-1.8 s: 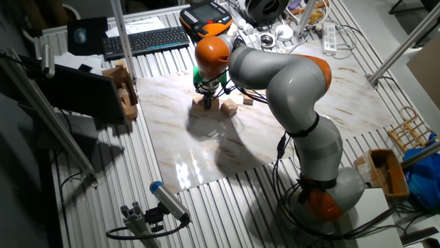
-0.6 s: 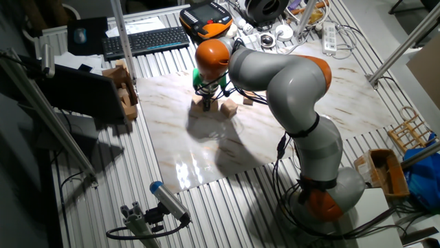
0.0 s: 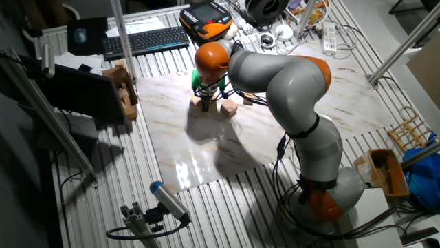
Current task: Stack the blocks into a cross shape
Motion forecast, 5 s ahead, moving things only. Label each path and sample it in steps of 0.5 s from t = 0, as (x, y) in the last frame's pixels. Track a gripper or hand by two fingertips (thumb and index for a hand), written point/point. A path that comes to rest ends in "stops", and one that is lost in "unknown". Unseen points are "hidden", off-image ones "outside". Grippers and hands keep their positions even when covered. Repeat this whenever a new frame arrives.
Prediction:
human hand: outside outside outside outside outside (174, 63)/(171, 74) (201, 99)/(199, 110) (204, 96)/(207, 108) stops
gripper: (204, 100)/(204, 110) (205, 96)/(205, 110) (206, 91)/(207, 105) (205, 92)/(207, 101) (204, 90)/(205, 92) stops

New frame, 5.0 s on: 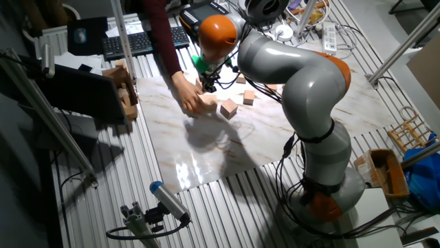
pale wooden cube: (201, 85) (201, 85) hidden hidden hidden (181, 84) (181, 84) (181, 84) hidden hidden hidden
human hand: (202, 94)/(205, 107) (200, 96)/(199, 110) (198, 95)/(198, 109) (196, 95)/(197, 109) (196, 95)/(197, 108) (201, 95)/(203, 106) (202, 95)/(204, 106) (203, 94)/(205, 105) (201, 93)/(200, 106) (197, 94)/(195, 108) (195, 95)/(195, 109)

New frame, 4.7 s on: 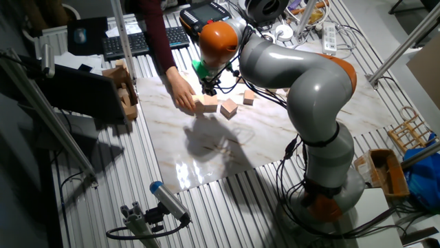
human hand: (195, 95)/(195, 109) (195, 95)/(195, 109) (195, 95)/(195, 109) (195, 95)/(195, 109) (195, 93)/(192, 108) (188, 73)/(183, 85) (175, 45)/(173, 53) outside outside outside outside

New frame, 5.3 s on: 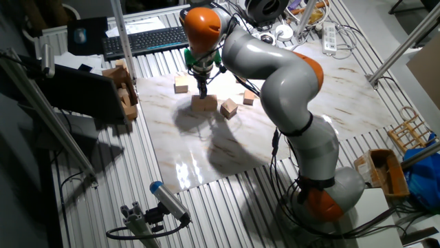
gripper: (200, 88)/(202, 97) (201, 86)/(203, 99) (203, 87)/(205, 102) (203, 90)/(205, 104) (204, 93)/(205, 105) (204, 90)/(205, 105) (204, 91)/(206, 106) stops

